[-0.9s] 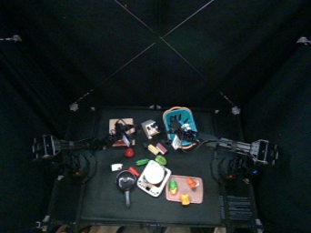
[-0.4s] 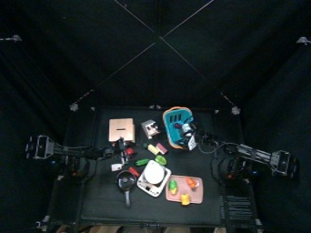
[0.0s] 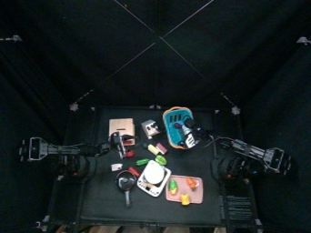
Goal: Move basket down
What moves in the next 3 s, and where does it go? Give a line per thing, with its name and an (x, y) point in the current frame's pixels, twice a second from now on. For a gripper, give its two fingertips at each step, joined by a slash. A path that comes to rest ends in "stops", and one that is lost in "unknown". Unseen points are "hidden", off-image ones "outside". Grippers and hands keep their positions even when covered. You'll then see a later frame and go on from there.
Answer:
teal basket with orange rim: (180, 128) (180, 128) (183, 128) (185, 128) (188, 128) (187, 136) (186, 140)
robot's left gripper: (136, 137)/(139, 147) (130, 132)/(133, 141) stops
robot's right gripper: (177, 144)/(183, 138) (178, 151)/(181, 141) (177, 151)/(181, 141) (177, 150)/(179, 143) (177, 150)/(180, 144) (179, 161)/(181, 155) (179, 168)/(181, 161)

